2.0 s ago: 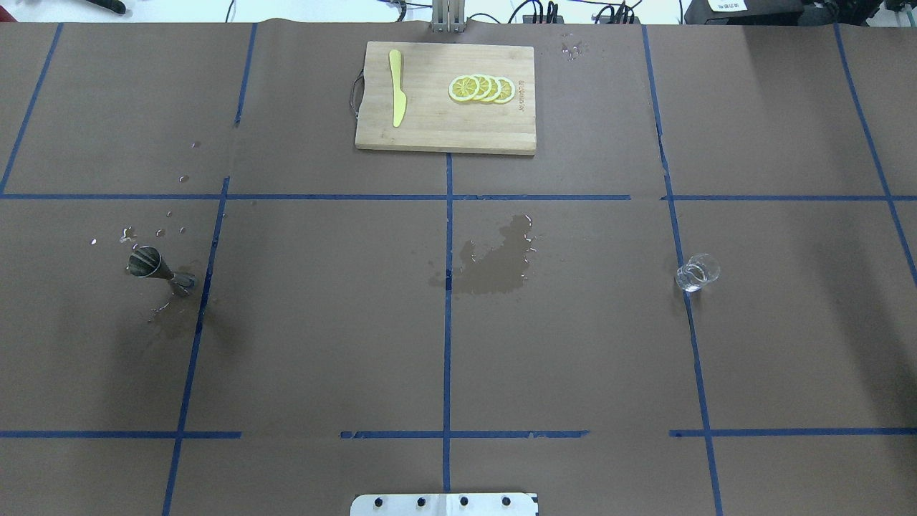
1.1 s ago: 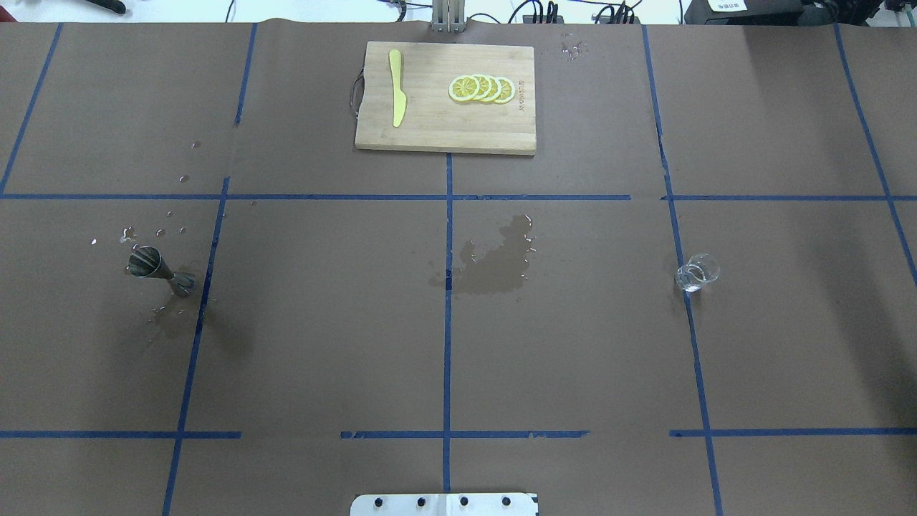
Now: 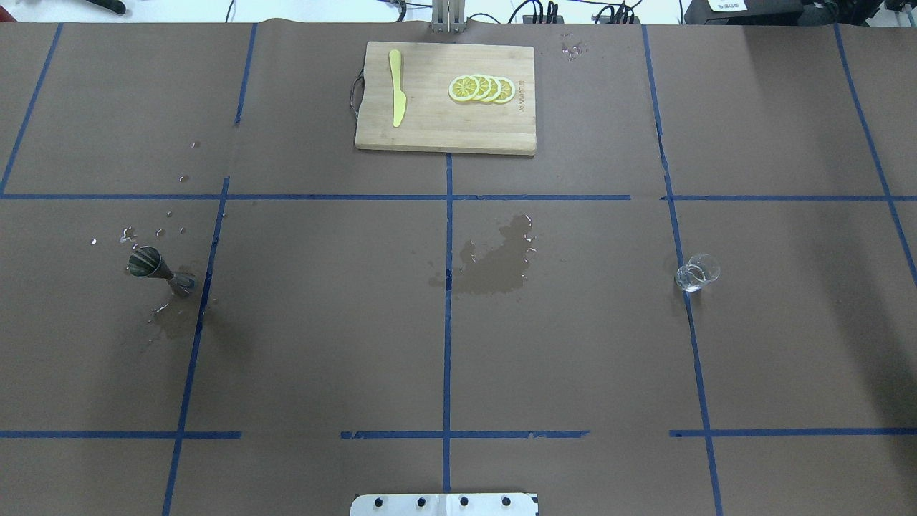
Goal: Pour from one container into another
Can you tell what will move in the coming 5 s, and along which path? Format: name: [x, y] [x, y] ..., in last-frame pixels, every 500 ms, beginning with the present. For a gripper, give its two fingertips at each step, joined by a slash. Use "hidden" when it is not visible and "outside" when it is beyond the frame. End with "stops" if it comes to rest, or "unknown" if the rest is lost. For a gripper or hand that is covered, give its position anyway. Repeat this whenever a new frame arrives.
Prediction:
robot's left gripper: outside [56, 155]/[100, 171] [86, 147]/[133, 163] [127, 181]/[184, 191] [104, 232]/[162, 233] [97, 258]/[157, 261] [113, 267]/[172, 270] [120, 268]/[178, 270] [135, 274]/[192, 276] [146, 276]/[198, 278] [149, 275]/[194, 277]

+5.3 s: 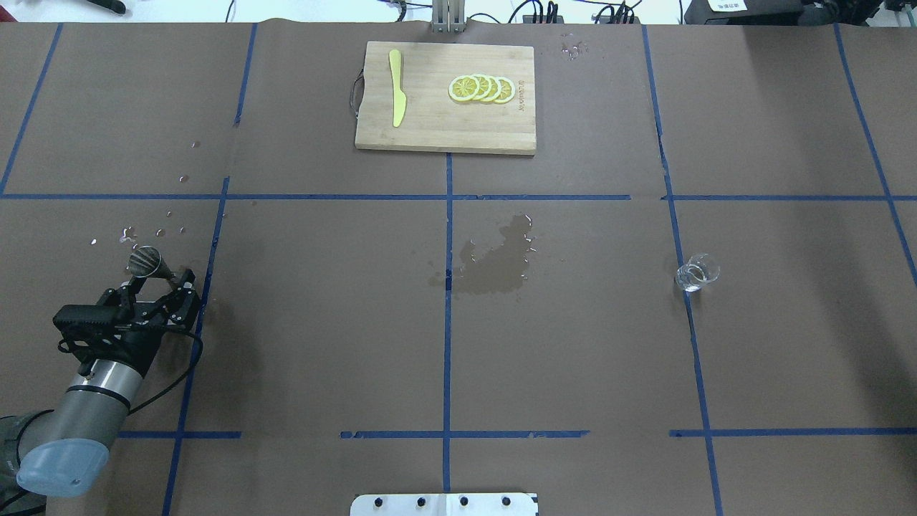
metal double-cone jigger: [160, 271] [162, 270] [163, 270] [161, 260] [198, 247] [262, 234] [318, 235] [359, 232] [410, 225] [438, 224] [440, 224]
robot's left gripper: [146, 272]/[192, 273] [148, 265]/[188, 267] [162, 262]/[187, 263] [170, 258]/[183, 259] [187, 242]/[200, 243] [269, 226]/[282, 229] [333, 227]/[346, 231] [357, 226]/[370, 230] [417, 223]/[428, 229] [448, 223]/[459, 229] [450, 223]/[460, 230]
robot's right gripper: outside outside outside outside outside [879, 197]/outside [776, 219]/[820, 206] [732, 242]/[781, 231] [724, 251]/[778, 247] [700, 274]/[757, 270] [689, 288]/[747, 283]

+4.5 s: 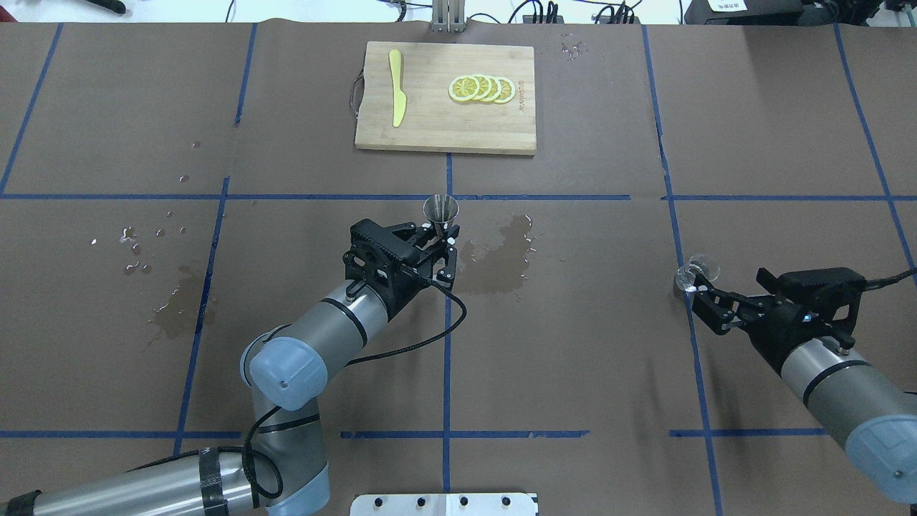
clear glass measuring cup: [698, 272] [698, 272] [698, 272] [698, 272] [698, 272] [698, 272] [698, 272] [697, 273] [686, 263] [671, 245] [634, 222]
robot's right gripper: [699, 277]/[756, 272] [688, 288]/[746, 283] [675, 290]/[731, 286] [675, 291]/[730, 288] [669, 283]/[722, 281] [673, 277]/[725, 276] [669, 273]/[719, 272] [668, 270]/[712, 270] [674, 267]/[702, 267] [649, 242]/[677, 241] [622, 215]/[652, 210]

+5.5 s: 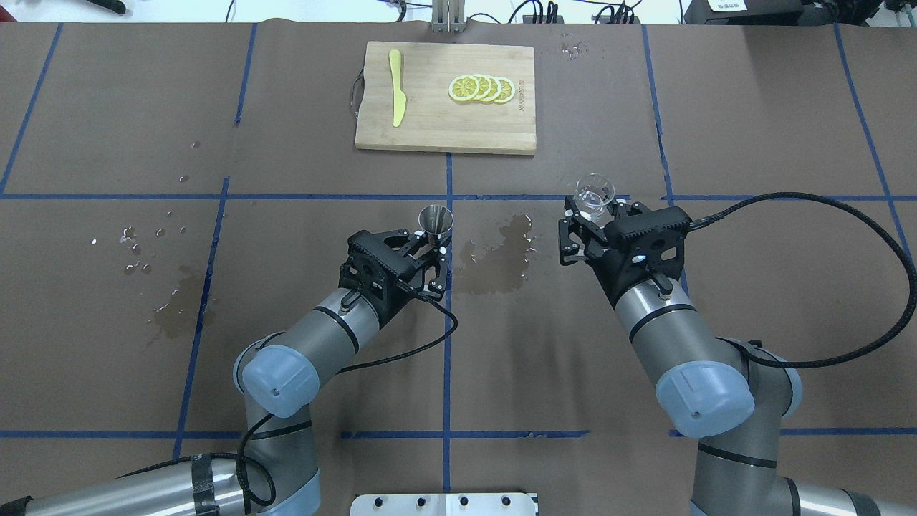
metal double-cone jigger: [437, 232] [448, 233] [456, 235] [458, 236] [460, 236] [460, 236] hidden hidden hidden [460, 236] [460, 236]
clear glass measuring cup: [593, 196] [554, 191] [531, 189] [509, 197] [496, 203] [490, 204] [489, 199] [489, 194] [488, 190] [484, 186] [481, 182]
robot's left gripper: [441, 230]/[451, 238] [450, 228]/[460, 236] [457, 231]/[467, 239] stops
robot's right gripper: [570, 199]/[602, 192] [532, 194]/[566, 185] [513, 197]/[547, 187] [495, 204]/[529, 192] [482, 213]/[516, 200] [482, 213]/[514, 196] [478, 203]/[508, 183] [484, 199]/[509, 176] [490, 196]/[512, 171] [489, 195]/[508, 168] [489, 192]/[506, 163]

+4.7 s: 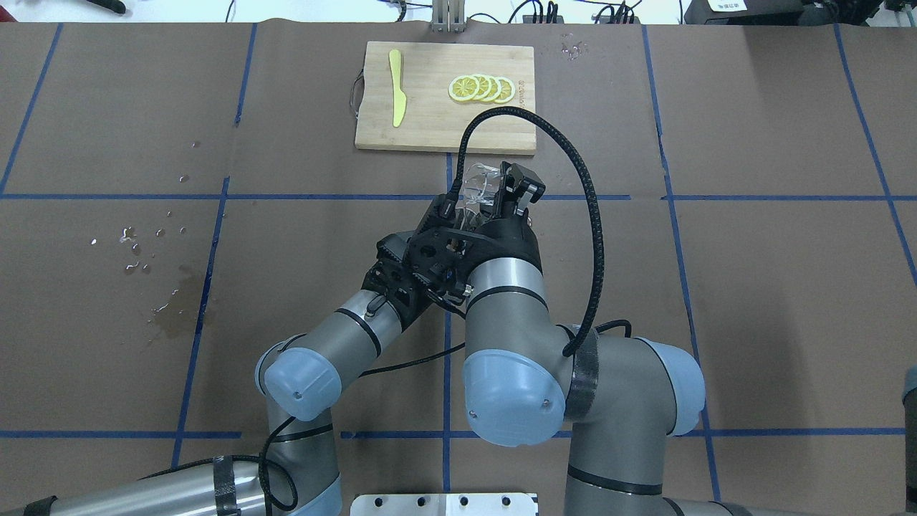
metal double-cone jigger: [460, 236] [460, 236] [460, 236] [460, 236] [460, 236] [460, 236] [460, 236] [457, 236] [438, 236] [393, 234] [317, 232]
clear glass measuring cup: [483, 185] [480, 180] [480, 178] [480, 176] [480, 176] [480, 176] [480, 175] [485, 173] [522, 176] [579, 188] [653, 208]
robot's left gripper: [463, 231]/[473, 240] [464, 232]/[474, 240] [464, 233]/[475, 241] [465, 233]/[475, 242] [465, 233]/[475, 242] [465, 233]/[475, 241] [465, 233]/[475, 242] [465, 233]/[475, 241] [453, 228]/[463, 236] [409, 228]/[419, 236] [320, 222]/[332, 229]
robot's right gripper: [489, 194]/[507, 167] [488, 190]/[504, 161] [490, 186]/[502, 156] [489, 184]/[498, 153] [489, 183]/[496, 151] [491, 181]/[496, 149] [489, 179]/[496, 148] [484, 180]/[501, 151] [502, 179]/[534, 160] [559, 195]/[595, 184] [631, 212]/[666, 204]

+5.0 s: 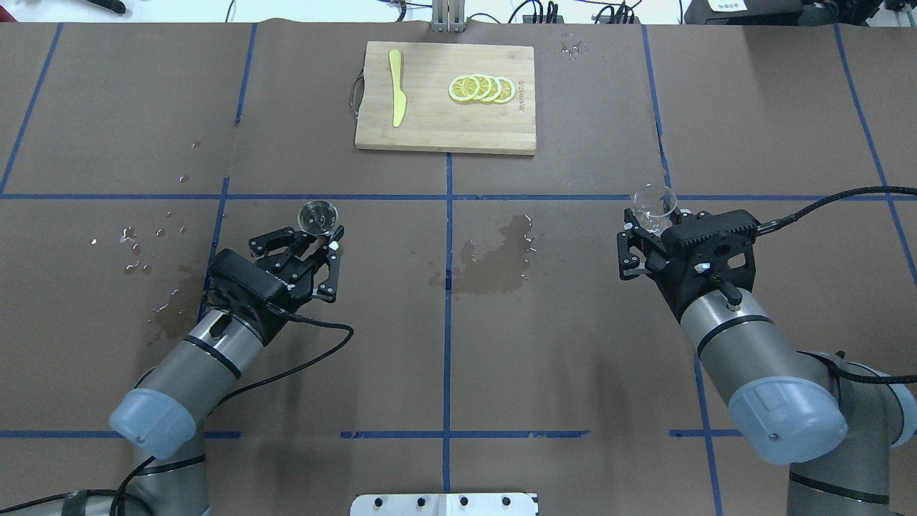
metal double-cone jigger: [325, 231] [186, 251] [125, 265] [117, 281] [133, 293] [149, 300] [153, 304] stops
clear glass measuring cup: [652, 208] [670, 204] [671, 202] [669, 202] [667, 202] [665, 201] [661, 201] [661, 199] [659, 199] stops
robot's left gripper: [329, 222]/[340, 229] [193, 239]/[206, 246] [132, 255]/[144, 260] [127, 274]/[140, 277] [140, 288]/[152, 291] [164, 291]/[175, 295] [164, 294]/[176, 297] stops
robot's right gripper: [629, 212]/[663, 204] [648, 207]/[683, 198] [648, 206]/[682, 198] [644, 206]/[679, 197] [642, 206]/[677, 198] [641, 205]/[675, 197] [637, 204]/[671, 196] [635, 204]/[670, 196] [634, 204]/[669, 196] [632, 203]/[667, 195] [626, 201]/[661, 193]

